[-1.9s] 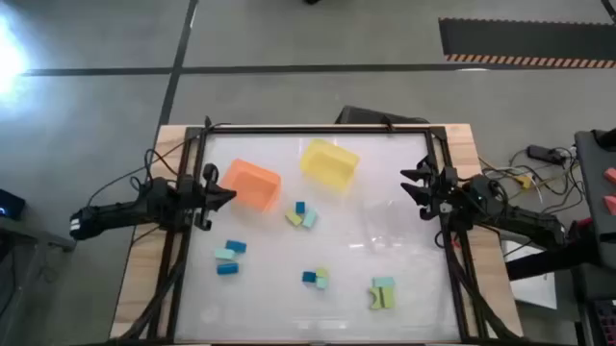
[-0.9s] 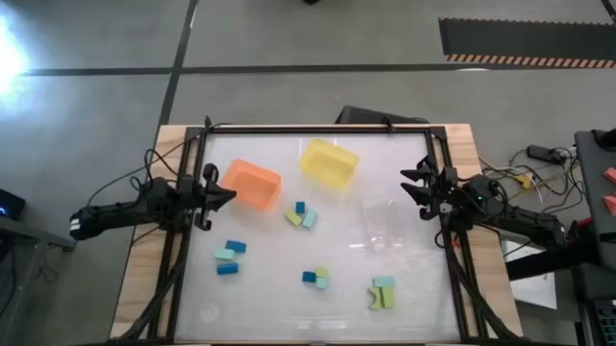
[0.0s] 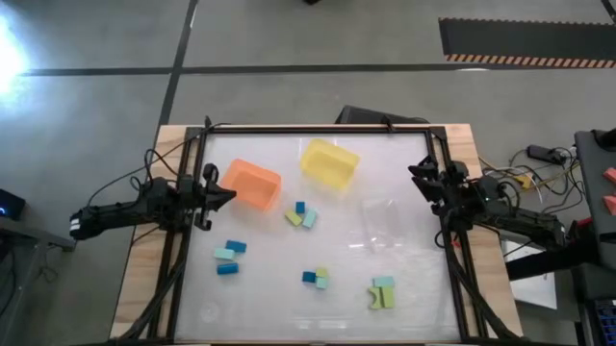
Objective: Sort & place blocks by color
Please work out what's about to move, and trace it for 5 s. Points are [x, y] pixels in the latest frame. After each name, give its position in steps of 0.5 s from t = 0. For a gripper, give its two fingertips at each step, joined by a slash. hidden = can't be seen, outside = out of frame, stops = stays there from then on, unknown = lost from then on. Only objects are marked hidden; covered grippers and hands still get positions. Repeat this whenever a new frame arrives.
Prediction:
robot's left gripper: [240, 196]/[240, 196] [223, 181]/[223, 181] [172, 168]/[172, 168] [196, 143]/[196, 143] [256, 160]/[256, 160] [272, 181]/[272, 181] [275, 187]/[275, 187] [274, 182]/[274, 182] [264, 160]/[264, 160] [257, 151]/[257, 151] [255, 149]/[255, 149]
robot's right gripper: [401, 177]/[399, 169] [409, 147]/[409, 146] [401, 139]/[403, 138] [382, 136]/[388, 134] [355, 147]/[361, 140] [337, 171]/[339, 160] [324, 183]/[325, 172] [307, 189]/[308, 179] [302, 205]/[303, 191] [298, 207]/[299, 191] [301, 214]/[302, 200]

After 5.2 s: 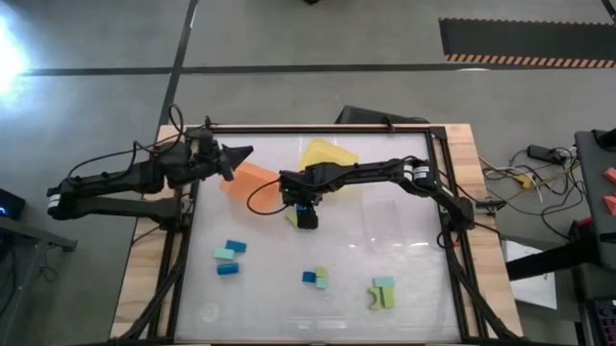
dark blue cube: [300, 208] [300, 208] [300, 208] [300, 207] [301, 203] hidden hidden hidden hidden hidden [376, 218]
robot's left gripper: [253, 148]/[253, 148] [251, 147]/[251, 147] [253, 148]/[253, 148] [253, 148]/[253, 148] [254, 148]/[254, 148] [255, 148]/[255, 148] [258, 149]/[258, 149] [262, 147]/[262, 147] [267, 145]/[267, 145] [267, 145]/[267, 145] [275, 161]/[275, 161]
robot's right gripper: [301, 214]/[302, 200] [301, 214]/[301, 200] [301, 214]/[300, 201] [301, 212]/[300, 204] [301, 207]/[303, 198] [322, 194]/[331, 189] [355, 205]/[365, 202] [379, 213]/[389, 212] [375, 216]/[384, 214] [370, 216]/[383, 213] [364, 208]/[376, 204]

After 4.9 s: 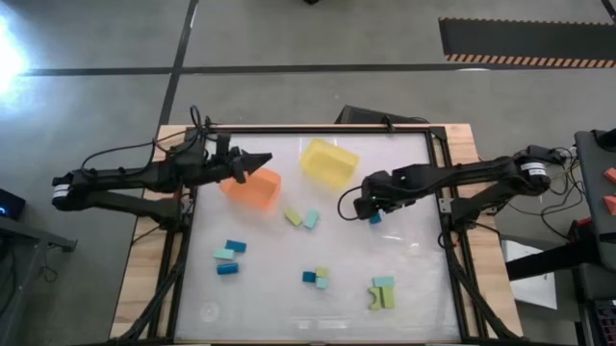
teal rectangular block: [224, 254] hidden hidden hidden hidden hidden hidden hidden hidden hidden [241, 222]
robot's left gripper: [273, 156]/[273, 156] [267, 222]/[267, 222] [226, 276]/[226, 276] [217, 264]/[217, 264] [217, 255]/[214, 267] [219, 250]/[214, 267] [221, 249]/[216, 265] [220, 251]/[217, 263] [218, 252]/[217, 259] [217, 249]/[215, 258] [237, 210]/[239, 218]

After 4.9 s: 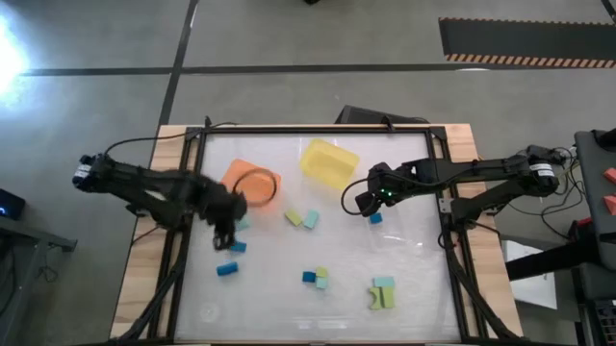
teal rectangular block: [240, 225] [246, 210] [252, 195] [255, 186] [255, 186] [255, 187] [256, 187] hidden hidden hidden [256, 187]
robot's left gripper: [233, 221]/[235, 230] [243, 183]/[242, 191] [251, 177]/[247, 184] [251, 180]/[247, 186] [251, 181]/[247, 187] [253, 165]/[250, 176] [269, 155]/[274, 163] [277, 172]/[281, 177] [280, 172]/[285, 177] [280, 173]/[285, 180] [261, 168]/[262, 176]
robot's right gripper: [363, 204]/[374, 198] [363, 204]/[374, 198] [363, 203]/[374, 198] [363, 203]/[374, 198] [363, 203]/[374, 198] [360, 208]/[371, 204] [339, 190]/[347, 186] [337, 192]/[341, 189] [340, 206]/[342, 204] [316, 224]/[319, 221] [295, 227]/[300, 221]

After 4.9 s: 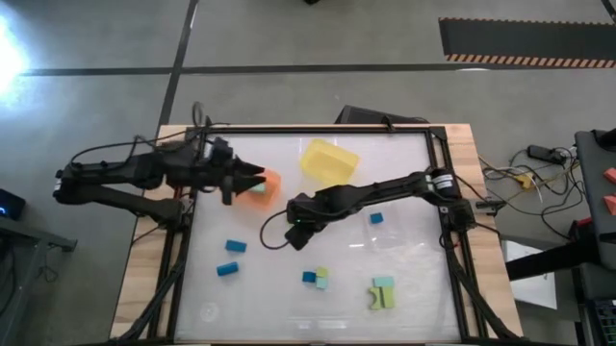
robot's left gripper: [264, 170]/[266, 178] [257, 166]/[258, 174] [257, 166]/[258, 174] [259, 164]/[260, 172] [264, 165]/[264, 173] [265, 165]/[266, 173] [269, 156]/[271, 162] [276, 144]/[280, 147] [275, 138]/[280, 140] stops
robot's right gripper: [300, 229]/[304, 225] [288, 218]/[299, 206] [285, 218]/[294, 206] [287, 223]/[295, 212] [289, 222]/[293, 217] [295, 218]/[300, 212] [320, 174]/[323, 167] [326, 153]/[328, 148] [322, 160]/[324, 154] stops

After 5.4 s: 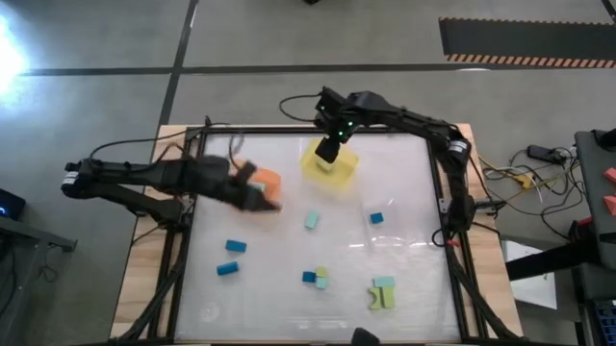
dark blue triangular block: [236, 246] [236, 246] [236, 246] [236, 246] [236, 246] [236, 246] [248, 226] [263, 201] [264, 171] [274, 181] [281, 181]
robot's left gripper: [276, 210]/[280, 211] [239, 233]/[243, 241] [237, 235]/[234, 246] [233, 239]/[231, 250] [235, 239]/[233, 250] [234, 239]/[233, 249] [242, 238]/[241, 245] [265, 198]/[266, 206] [268, 168]/[269, 177] [278, 179]/[278, 187] [285, 180]/[285, 189]
robot's right gripper: [325, 149]/[329, 143] [324, 156]/[327, 150] [326, 195]/[328, 190] [327, 203]/[330, 199] [328, 201]/[330, 197] [328, 201]/[330, 197] [323, 204]/[325, 200] [288, 192]/[289, 188] [276, 187]/[277, 182] [281, 181]/[281, 164] [276, 188]/[275, 169]

